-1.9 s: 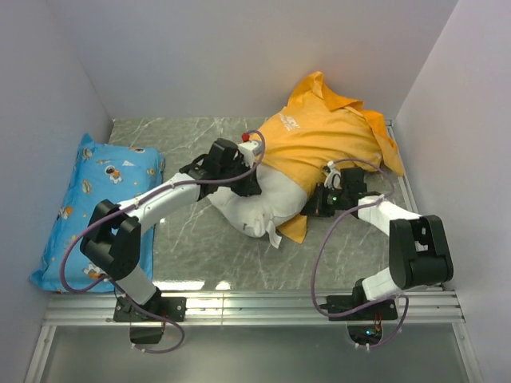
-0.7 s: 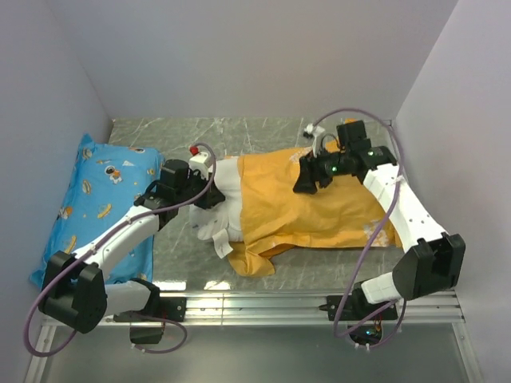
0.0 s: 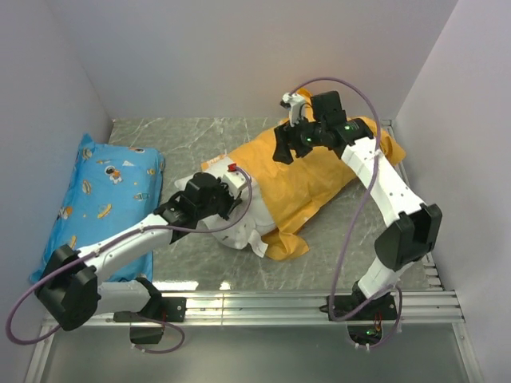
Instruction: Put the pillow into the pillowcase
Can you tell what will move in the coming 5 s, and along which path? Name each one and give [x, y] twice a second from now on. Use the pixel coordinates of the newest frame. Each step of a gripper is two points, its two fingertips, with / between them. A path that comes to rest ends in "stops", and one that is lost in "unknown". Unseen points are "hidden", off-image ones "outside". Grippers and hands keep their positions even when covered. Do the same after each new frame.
white pillow: [267, 186] [275, 185] [279, 184] [277, 185] [272, 185] [273, 182] [285, 168] [292, 158] [290, 160] [286, 184] [281, 208]
orange pillowcase: [307, 171] [316, 164] [317, 164] [309, 164] [299, 161] [303, 160] [315, 150] [321, 143] [323, 150] [320, 176] [316, 202]
robot's left gripper: [240, 199]/[241, 200] [202, 186]/[219, 193] [215, 193]/[217, 193] [222, 177]/[222, 177] [196, 172]/[214, 186] [249, 231]/[254, 245] [259, 196]/[259, 196] [256, 189]/[256, 189] [260, 159]/[260, 159] [242, 198]/[242, 198] [213, 193]/[226, 213]
robot's right gripper: [272, 159]/[287, 148] [240, 172]/[253, 161] [237, 168]/[237, 168] [220, 165]/[220, 165] [278, 185]/[292, 176] [299, 234]/[316, 237] [289, 231]/[306, 231] [287, 220]/[287, 220] [232, 184]/[232, 184] [264, 183]/[273, 172] [283, 189]/[297, 181]

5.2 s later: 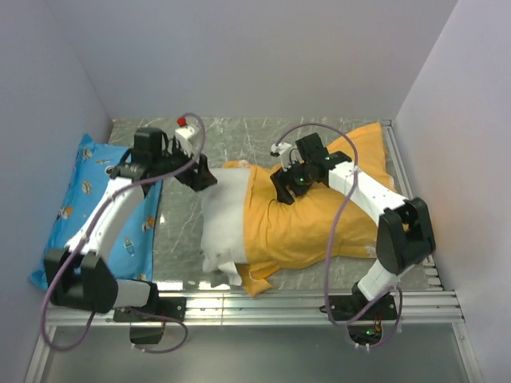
white pillow: [279, 215] [276, 226] [281, 227] [289, 222] [291, 224] [293, 220] [289, 208] [283, 196] [280, 191] [267, 182] [275, 180]
orange pillowcase: [315, 211] [320, 215] [325, 216] [332, 214] [335, 215] [335, 212] [324, 198] [313, 184] [314, 181] [301, 166] [300, 156]
robot's left gripper: [200, 168]/[217, 181] [213, 195]/[221, 194] [228, 185]/[228, 185] [242, 192]/[243, 192] [241, 198]/[241, 199] [243, 197]/[243, 197] [255, 173]/[256, 173] [248, 178]/[248, 178] [253, 172]/[253, 173] [251, 168]/[251, 168] [253, 174]/[253, 174]
robot's right gripper: [278, 203]/[290, 191] [276, 209]/[287, 193] [282, 190]/[297, 175] [293, 126]/[312, 117] [270, 173]/[287, 170] [266, 186]/[266, 186] [223, 161]/[223, 161] [279, 133]/[300, 126] [256, 149]/[256, 149] [229, 146]/[229, 146] [260, 127]/[273, 122]

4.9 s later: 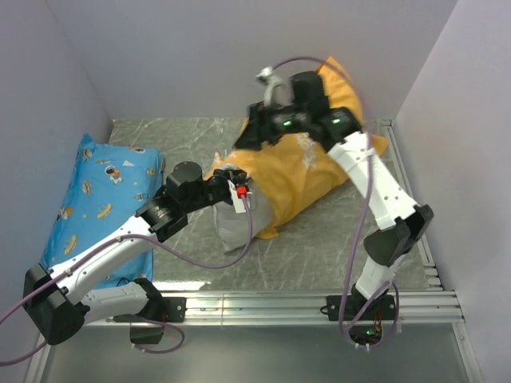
white pillow: [275, 180] [276, 180] [273, 177] [273, 177] [270, 184] [265, 194] [260, 203] [261, 202] [262, 202] [270, 203] [267, 204]
orange pillowcase: [300, 156] [300, 156] [302, 155] [302, 155] [300, 164] [299, 178] [297, 190] [299, 188] [302, 189] [303, 190] [303, 185]
robot's left gripper: [252, 172]/[252, 172] [253, 174]/[253, 174] [254, 167]/[254, 167] [252, 165]/[252, 165] [249, 159]/[249, 160] [244, 159]/[244, 159] [241, 167]/[241, 167] [240, 170]/[240, 170] [238, 166]/[238, 166] [226, 171]/[231, 173] [207, 180]/[220, 206]
robot's right gripper: [235, 144]/[247, 138] [321, 134]/[329, 132] [261, 171]/[261, 170] [314, 149]/[336, 138] [298, 150]/[298, 150] [277, 181]/[277, 181] [278, 165]/[283, 163] [278, 156]/[278, 156] [259, 175]/[259, 175] [256, 154]/[263, 150] [315, 193]/[329, 190]

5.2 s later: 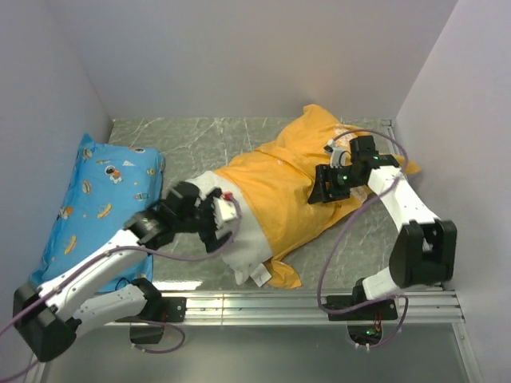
white pillow: [267, 204] [267, 191] [267, 180] [269, 179] [273, 174] [274, 171] [279, 166] [296, 175] [314, 189] [328, 188] [324, 223]
orange pillowcase: [303, 184] [290, 171] [281, 160] [284, 160] [290, 159] [291, 158] [296, 159] [317, 177] [331, 190] [339, 190] [345, 230]
robot's left gripper: [225, 211]/[233, 240] [244, 219]/[244, 219] [242, 215]/[242, 215] [243, 211]/[243, 211] [247, 200]/[247, 200] [249, 196]/[249, 196] [249, 187]/[249, 187] [247, 163]/[247, 163] [208, 178]/[219, 176] [273, 204]/[274, 201] [264, 183]/[266, 178]
robot's right gripper: [309, 201]/[322, 201] [294, 164]/[309, 164] [321, 170]/[333, 177] [305, 179]/[305, 179] [294, 220]/[294, 220] [295, 224]/[311, 215] [291, 223]/[291, 223] [254, 219]/[254, 219] [268, 228]/[268, 228] [234, 246]/[234, 246] [234, 265]/[232, 246]

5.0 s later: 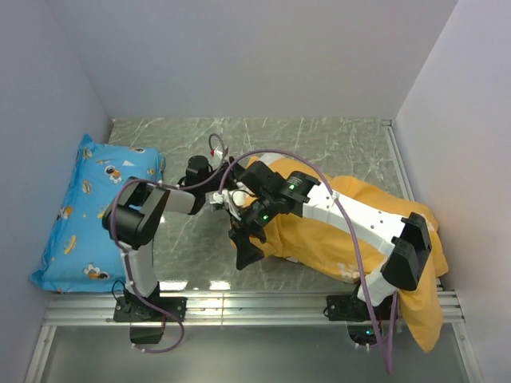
white pillow: [324, 225] [310, 222] [307, 215] [301, 197] [304, 197] [310, 193] [320, 191] [326, 191] [328, 182] [328, 169] [324, 162]
orange pillowcase: [345, 233] [327, 233] [327, 220] [321, 192] [323, 190] [324, 187] [328, 189] [332, 191] [327, 184] [320, 173] [317, 168]
robot's left gripper: [261, 186]/[263, 180] [191, 164]/[202, 162] [226, 180]/[234, 178] [233, 211]/[240, 214] [191, 179]/[202, 183] [204, 188]/[215, 191] [207, 182]/[217, 192] [242, 187]/[244, 201] [228, 185]/[228, 185] [226, 192]/[226, 192] [218, 196]/[218, 196]
robot's right gripper: [236, 268]/[233, 247] [277, 193]/[295, 174] [289, 208]/[305, 190] [277, 196]/[287, 172] [266, 179]/[279, 153] [243, 221]/[251, 196] [261, 199]/[261, 199] [273, 203]/[273, 203] [298, 203]/[298, 203] [278, 209]/[283, 190] [281, 184]/[283, 174]

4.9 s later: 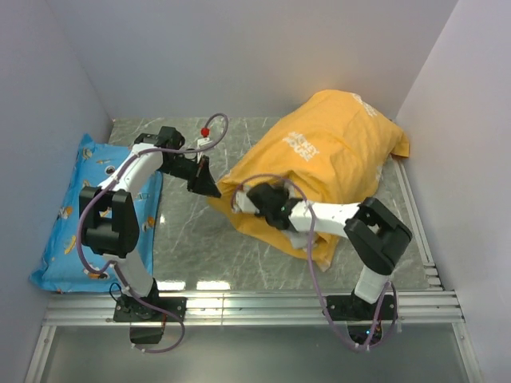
white pillow: [324, 162] [321, 160] [313, 160] [312, 162] [314, 159] [315, 157] [315, 160] stops
orange pillowcase: [318, 168] [311, 168] [305, 165] [305, 167] [308, 166] [310, 165] [310, 166] [310, 166] [314, 168] [317, 167] [318, 164]
robot's left gripper: [220, 196]/[220, 196] [206, 195]/[206, 195] [198, 168]/[198, 168] [195, 167]/[199, 168] [174, 168]/[180, 172] [226, 204]/[225, 224] [255, 201]/[250, 218] [268, 192]/[263, 204] [248, 215]/[248, 215] [238, 226]/[238, 226] [247, 208]/[247, 208]
robot's right gripper: [282, 199]/[283, 189] [290, 177]/[291, 166] [252, 216]/[255, 187] [252, 223]/[261, 198] [255, 181]/[255, 181] [257, 182]/[257, 182] [256, 191]/[256, 191] [255, 188]/[255, 188] [262, 190]/[262, 190] [258, 192]/[258, 192] [248, 197]/[248, 197]

